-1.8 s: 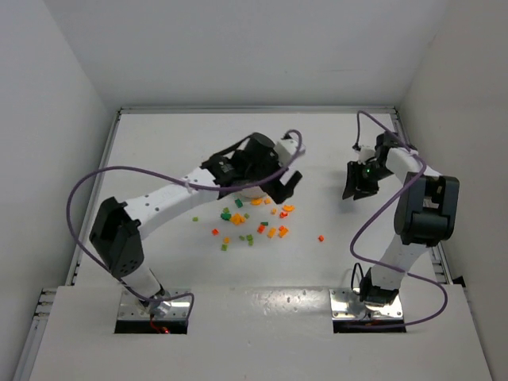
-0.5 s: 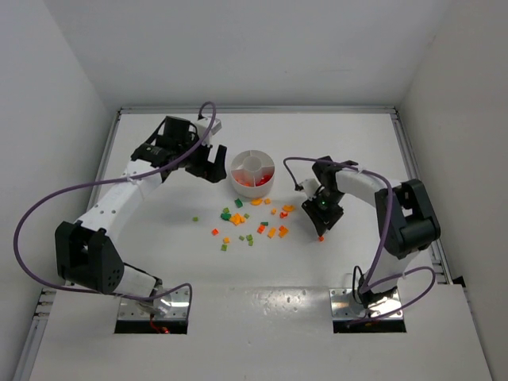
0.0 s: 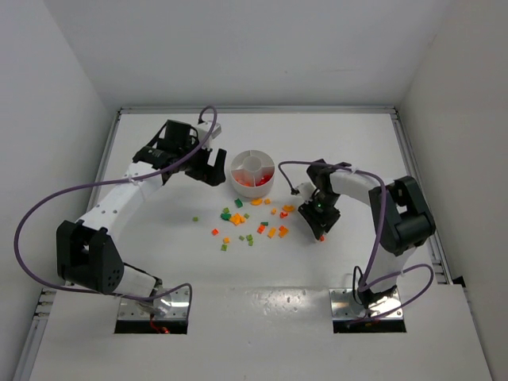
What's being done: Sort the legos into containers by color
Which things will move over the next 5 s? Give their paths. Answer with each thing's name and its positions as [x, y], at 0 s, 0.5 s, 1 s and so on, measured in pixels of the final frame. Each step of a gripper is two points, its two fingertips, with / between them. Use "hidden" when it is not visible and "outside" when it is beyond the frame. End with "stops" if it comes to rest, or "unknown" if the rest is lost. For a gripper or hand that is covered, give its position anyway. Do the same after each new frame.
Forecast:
small red-orange lego: [321, 238] [322, 239] hidden hidden hidden hidden [245, 182] stops
robot's left gripper: [203, 168]/[225, 179] [203, 167]/[225, 178] [197, 164]/[221, 174] [185, 165]/[209, 169] [184, 165]/[208, 168] [181, 172]/[203, 178] [201, 206]/[214, 219] [213, 227]/[221, 239] [213, 228]/[219, 237] [211, 227]/[216, 233] [217, 223]/[219, 226]
robot's right gripper: [318, 238]/[325, 232] [322, 239]/[323, 238] [275, 174]/[275, 174] [250, 181]/[251, 180] [246, 175]/[248, 172] [244, 180]/[250, 171] [262, 160]/[268, 153] [309, 151]/[316, 147] stops

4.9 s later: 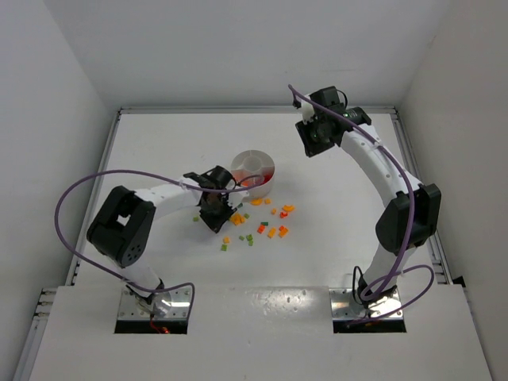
robot's left gripper: [216, 228]/[218, 231] [236, 169]/[239, 172] [238, 174]/[241, 175] [238, 174]/[244, 177] [236, 172]/[246, 178] [238, 168]/[246, 173] [195, 152]/[215, 155] [190, 164]/[209, 165] [188, 166]/[206, 167] [186, 168]/[204, 168] [185, 172]/[203, 172]
robot's right gripper: [308, 153]/[315, 149] [305, 187]/[311, 184] [303, 186]/[308, 183] [301, 186]/[307, 183] [301, 189]/[307, 185] [300, 190]/[305, 186] [273, 224]/[273, 214] [267, 234]/[262, 225] [264, 236]/[258, 228] [261, 233]/[258, 229] [245, 218]/[244, 215]

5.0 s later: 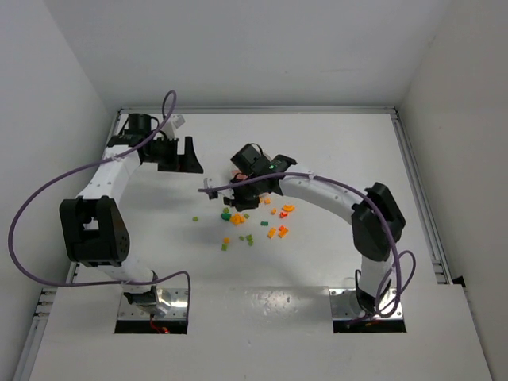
robot's left gripper: [184, 170]/[203, 171] [180, 167]/[201, 167] [176, 167]/[198, 166] [177, 164]/[201, 165] [198, 164]/[220, 173] [264, 205]/[276, 219] [283, 203]/[294, 215] [283, 207]/[294, 219] [281, 210]/[289, 220] [282, 213]/[287, 219] [282, 217]/[285, 220]
robot's right gripper: [238, 209]/[238, 205] [230, 192]/[231, 189] [235, 176]/[236, 173] [239, 174]/[241, 167] [265, 155]/[268, 152] [333, 161]/[338, 160] stops

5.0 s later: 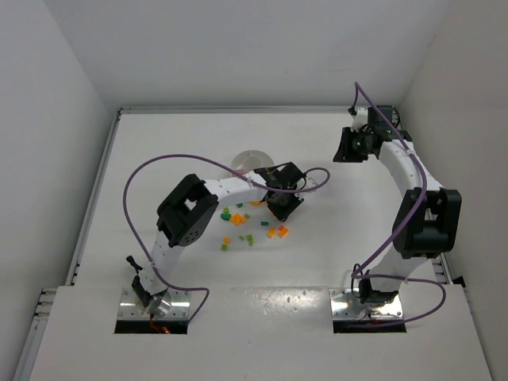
oblong orange lego: [283, 233] [283, 233] [283, 233] [283, 233] [283, 233] [283, 233] [283, 233] [280, 239] [276, 247] stops
robot's left gripper: [282, 217]/[285, 220] [284, 205]/[287, 208] [238, 176]/[242, 179] [237, 184]/[240, 186] [239, 176]/[246, 180] [218, 159]/[230, 163] [182, 143]/[197, 144] [178, 145]/[192, 145] stops
robot's right gripper: [335, 160]/[339, 160] [333, 160]/[338, 160] [312, 172]/[320, 170] [298, 190]/[305, 184] [300, 202]/[306, 196] [296, 206]/[299, 201] [285, 224]/[289, 217] [287, 227]/[293, 221] [281, 222]/[288, 216] [280, 221]/[289, 214] [280, 216]/[284, 213]

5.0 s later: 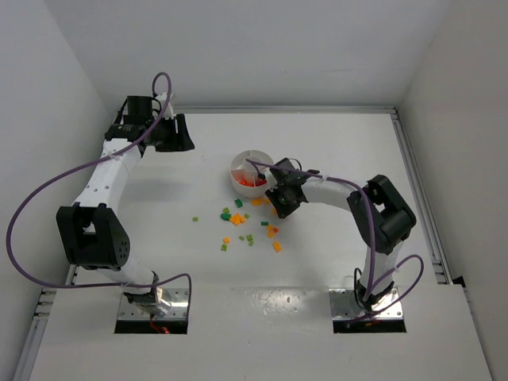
robot's left gripper: [179, 146]/[194, 146] [180, 147]/[194, 146] [174, 148]/[196, 148] [171, 155]/[195, 154] [172, 154]/[197, 156] [217, 176]/[235, 189] [270, 218]/[280, 232] [277, 219]/[285, 230] [276, 226]/[282, 235] stops
robot's right gripper: [280, 216]/[284, 213] [279, 212]/[282, 210] [243, 181]/[246, 178] [244, 181]/[247, 177] [243, 179]/[249, 172] [287, 165]/[297, 161] [324, 186]/[337, 184] [328, 186]/[340, 184] stops

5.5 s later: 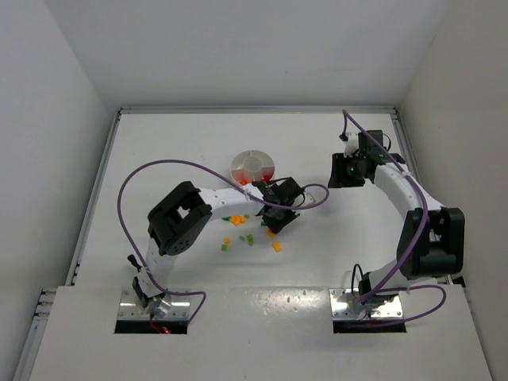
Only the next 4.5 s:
robot's left gripper: [276, 229]/[278, 232] [278, 194]/[280, 197] [247, 168]/[249, 171] [244, 175]/[247, 177] [239, 172]/[249, 179] [220, 160]/[236, 170] [212, 151]/[229, 159] [215, 151]/[231, 159] [216, 163]/[230, 171] [217, 168]/[228, 179]
robot's right gripper: [329, 186]/[340, 185] [328, 186]/[337, 185] [325, 188]/[334, 188] [324, 188]/[333, 187] [324, 188]/[333, 187] [324, 188]/[333, 187] [324, 188]/[333, 187] [324, 188]/[333, 187] [324, 188]/[333, 187] [320, 189]/[328, 188]

